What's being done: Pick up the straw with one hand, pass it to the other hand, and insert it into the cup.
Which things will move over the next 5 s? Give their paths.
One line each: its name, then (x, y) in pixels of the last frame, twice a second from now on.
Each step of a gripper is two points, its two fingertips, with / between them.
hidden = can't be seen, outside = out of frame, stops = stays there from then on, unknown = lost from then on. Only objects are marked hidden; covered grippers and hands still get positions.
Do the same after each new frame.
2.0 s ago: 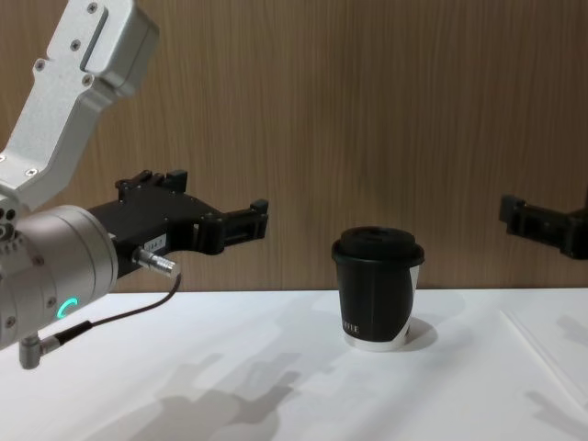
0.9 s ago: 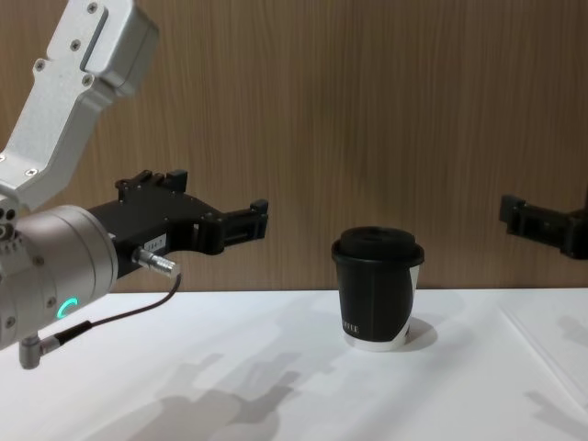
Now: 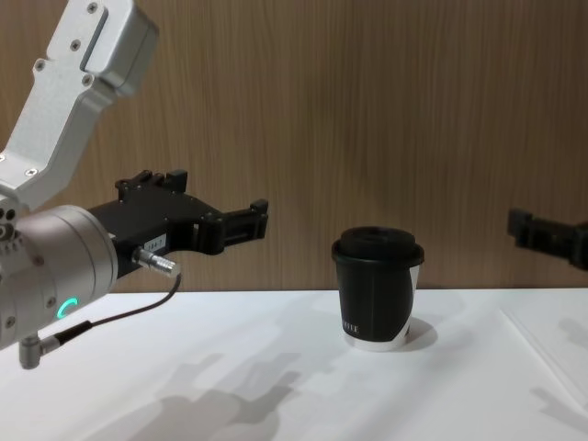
right gripper: (516, 221)/(586, 233) (527, 273)/(586, 288) (534, 312)/(586, 329) (538, 340)/(586, 358) (539, 358)/(586, 378) (540, 376)/(586, 396) (545, 386)/(586, 407) (549, 394)/(586, 415) (553, 396)/(586, 416) (557, 396)/(586, 414) (560, 395)/(586, 412)

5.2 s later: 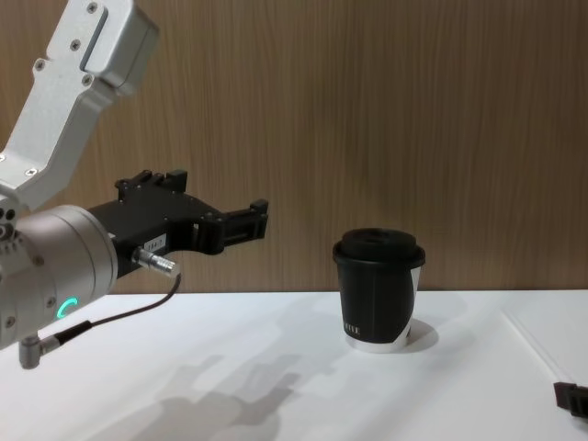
white straw: (548, 364) (548, 364) (548, 363) (549, 360) (537, 360) (524, 359) (531, 326) (542, 284) (553, 243) (539, 189) (514, 139)
right gripper: (561, 395)/(586, 411) (565, 394)/(586, 407) (569, 393)/(586, 403) (573, 392)/(586, 401) (578, 391)/(586, 398) (582, 391)/(586, 395) outside outside outside outside outside

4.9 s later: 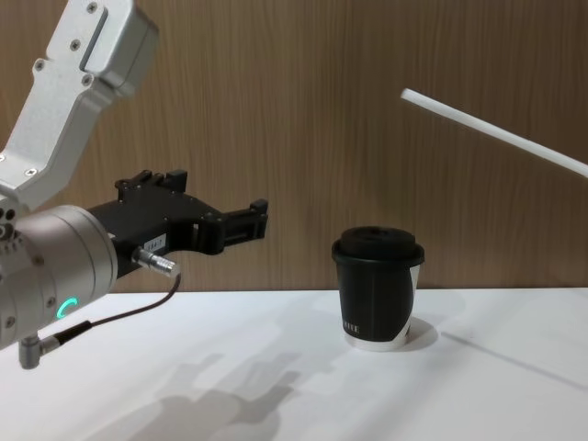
white straw: (524, 143) (473, 120) (436, 104) (423, 98) (418, 96) stops
left gripper: (179, 178)/(261, 208) (179, 178)/(261, 208) (179, 178)/(261, 208) (185, 174)/(266, 199) (195, 165)/(275, 177) (215, 154)/(290, 150) (238, 142)/(309, 124) (260, 127)/(325, 97) (275, 101)/(329, 65) (290, 75)/(332, 34) (307, 63)/(334, 23)
right gripper: outside (586, 165)/(586, 168) (568, 148)/(566, 148) (557, 143)/(555, 143) (552, 141)/(551, 141) stops

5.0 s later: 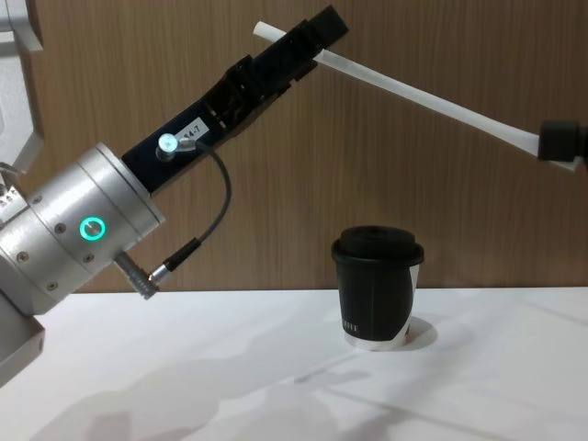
white straw: (416, 96) (418, 98) (416, 98) (415, 100) (402, 106) (377, 110) (354, 106) (340, 101) (341, 96) (343, 95) (346, 100)
left gripper: (307, 63)/(334, 23) (311, 53)/(324, 34) (312, 49)/(321, 40) (313, 46)/(317, 42) (313, 46)/(315, 43) (311, 44)/(313, 42) (306, 38)/(309, 38) (306, 32)/(309, 34) (314, 27)/(318, 29) (323, 27)/(327, 28) (330, 33)/(334, 35)
right gripper: (551, 141)/(549, 141) (551, 141)/(549, 141) (551, 141)/(549, 141) (549, 138)/(546, 144) (546, 131)/(537, 151) (547, 125)/(530, 159) (550, 123)/(530, 163) stops

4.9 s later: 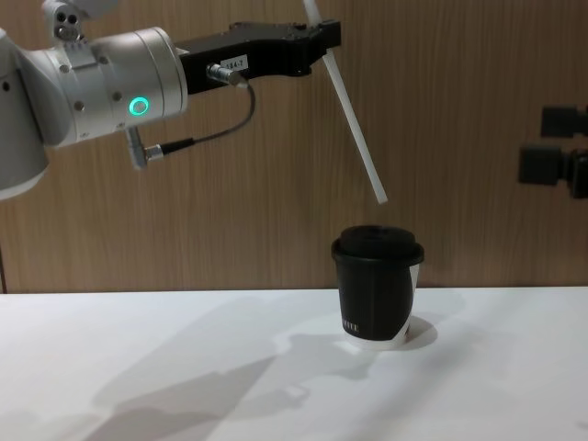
white straw: (345, 98) (346, 105) (347, 110) (346, 114) (342, 118) (341, 123) (342, 130) (347, 132) (354, 132) (361, 134) (368, 169)
left gripper: (330, 32)/(334, 34) (333, 38)/(336, 40) (335, 44)/(338, 46) (335, 48)/(339, 49) (331, 51)/(334, 53) (328, 57)/(332, 59) (327, 63)/(331, 65) (333, 66)/(337, 67) (344, 67)/(348, 69) (355, 68)/(359, 70) (358, 68)/(368, 73)

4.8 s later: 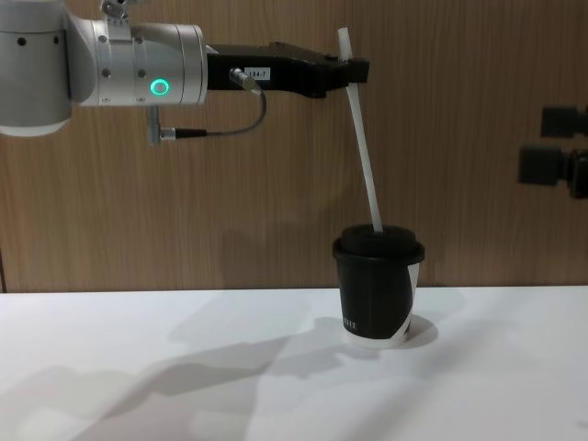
white straw: (361, 135) (379, 220) (382, 236) stops
left gripper: (358, 70)/(362, 72) (356, 66)/(377, 76) (347, 62)/(388, 82) (338, 63)/(384, 83) (330, 62)/(380, 81) (327, 51)/(379, 68) (324, 41)/(377, 54) (328, 47)/(381, 59) (333, 57)/(386, 67) (336, 63)/(389, 73) (336, 65)/(390, 76)
right gripper: (551, 121)/(530, 165) (551, 121)/(530, 165) (551, 121)/(530, 165) (544, 54)/(523, 80) (538, 0)/(518, 12) outside outside outside outside outside outside

